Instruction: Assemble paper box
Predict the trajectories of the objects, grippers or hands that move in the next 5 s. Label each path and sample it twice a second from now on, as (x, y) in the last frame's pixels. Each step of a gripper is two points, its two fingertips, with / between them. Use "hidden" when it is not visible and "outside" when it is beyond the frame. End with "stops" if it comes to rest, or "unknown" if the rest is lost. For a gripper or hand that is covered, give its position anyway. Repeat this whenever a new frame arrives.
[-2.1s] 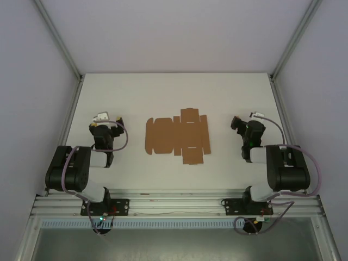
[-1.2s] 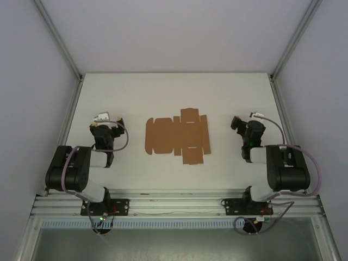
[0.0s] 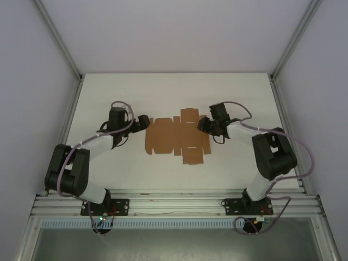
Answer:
brown cardboard box: (179, 136) (180, 134) (181, 133) (181, 133) (182, 132) (184, 130) (185, 131) (180, 114) (175, 99) (177, 98) (178, 99)
robot's left gripper: (134, 123)/(149, 119) (149, 128)/(162, 125) (150, 129)/(163, 125) (148, 129)/(163, 126) (159, 131)/(172, 128) (164, 119)/(174, 116) (163, 121)/(166, 120) (161, 103)/(161, 103) (153, 95)/(153, 95) (149, 96)/(150, 96) (150, 97)/(150, 97)
robot's right gripper: (197, 126)/(203, 126) (201, 127)/(206, 128) (202, 127)/(206, 128) (203, 127)/(207, 128) (203, 127)/(207, 128) (203, 127)/(207, 128) (203, 127)/(209, 128) (211, 116)/(226, 117) (211, 114)/(219, 112) (208, 108)/(211, 107) (209, 108)/(209, 107)

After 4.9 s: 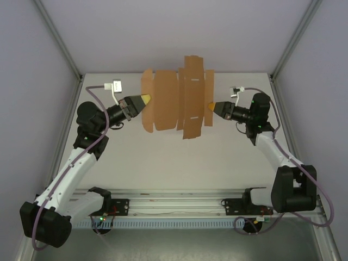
brown cardboard box: (178, 98) (178, 102) (183, 132) (182, 146) (180, 144) (178, 141) (174, 135) (176, 139) (180, 126) (177, 129) (175, 128)
robot's left gripper: (149, 97)/(150, 97) (146, 98)/(148, 99) (119, 125)/(136, 119) (142, 118)/(156, 113) (167, 105)/(176, 102) (175, 112)/(181, 110) (180, 107)/(182, 105) (178, 110)/(182, 107) (138, 112)/(154, 108) (140, 120)/(155, 118) (155, 119)/(165, 119)
robot's right gripper: (208, 108)/(209, 107) (210, 110)/(210, 110) (205, 123)/(205, 123) (192, 126)/(192, 125) (189, 120)/(189, 119) (191, 118)/(191, 118) (189, 115)/(189, 115) (190, 117)/(190, 116) (199, 111)/(199, 111) (196, 115)/(196, 115) (194, 116)/(194, 116)

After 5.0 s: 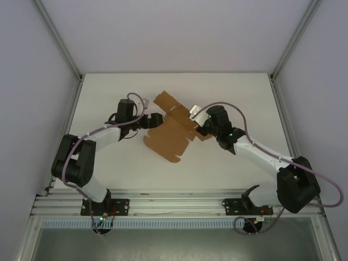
brown cardboard box: (175, 128) (176, 129) (177, 129) (177, 129) (185, 133) (185, 132) (188, 134) (190, 134) stops
robot's left gripper: (155, 119)/(165, 118) (165, 120)/(166, 119) (166, 121)/(166, 121) (166, 122)/(167, 122) (149, 123)/(163, 121) (134, 104)/(149, 100) (158, 115)/(165, 115) (168, 118)/(173, 120) (170, 125)/(175, 128) (171, 121)/(177, 125) (177, 119)/(183, 123)

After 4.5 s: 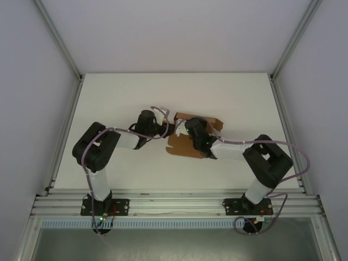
brown cardboard box: (192, 135) (192, 135) (192, 135) (189, 139) (191, 154) (188, 152) (188, 149) (189, 146) (190, 145) (190, 144) (187, 139)
robot's left gripper: (171, 121)/(177, 125) (177, 119)/(183, 123) (180, 117)/(181, 117) (179, 119)/(180, 120) (183, 133)/(184, 133) (182, 131)/(183, 132) (184, 126)/(187, 130) (183, 123)/(184, 124) (176, 125)/(183, 129) (180, 121)/(184, 123) (174, 119)/(175, 119)
robot's right gripper: (193, 119)/(193, 119) (193, 117)/(193, 117) (193, 119)/(193, 117) (189, 120)/(201, 101) (188, 127)/(196, 117) (185, 132)/(190, 126) (185, 131)/(189, 126) (185, 129)/(189, 125) (185, 129)/(190, 126) (185, 129)/(190, 126) (192, 122)/(205, 114)

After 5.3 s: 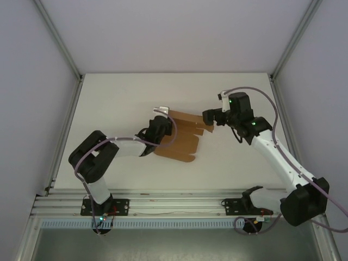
brown cardboard box: (182, 135) (181, 135) (181, 129) (185, 128) (184, 128) (183, 128) (183, 129) (184, 128) (182, 129) (181, 131) (180, 132)
robot's right gripper: (204, 115)/(222, 107) (196, 121)/(212, 115) (188, 112)/(205, 110) (198, 115)/(217, 114) (210, 123)/(229, 124) (203, 121)/(221, 121) (192, 122)/(202, 123) (193, 120)/(195, 121) (208, 119)/(225, 118) (215, 112)/(232, 111) (203, 122)/(212, 119)

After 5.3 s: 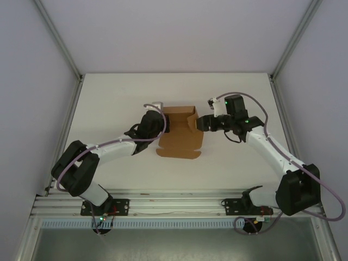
brown cardboard box: (180, 132) (184, 128) (188, 124) (190, 122) (190, 123) (188, 125) (180, 131) (170, 156) (175, 146) stops
robot's left gripper: (168, 116)/(169, 116) (170, 116)/(171, 116) (171, 113)/(171, 113) (175, 111)/(175, 111) (175, 113)/(175, 113) (175, 113)/(175, 114) (173, 111)/(174, 111) (176, 137)/(177, 137) (180, 137)/(180, 138) (180, 127)/(181, 136) (180, 102)/(187, 122)
robot's right gripper: (195, 124)/(202, 119) (191, 121)/(198, 116) (195, 110)/(198, 109) (203, 103)/(203, 103) (200, 109)/(208, 107) (192, 109)/(212, 102) (214, 106)/(236, 106) (219, 123)/(240, 123) (221, 124)/(241, 125) (221, 124)/(241, 125) (228, 123)/(249, 125)

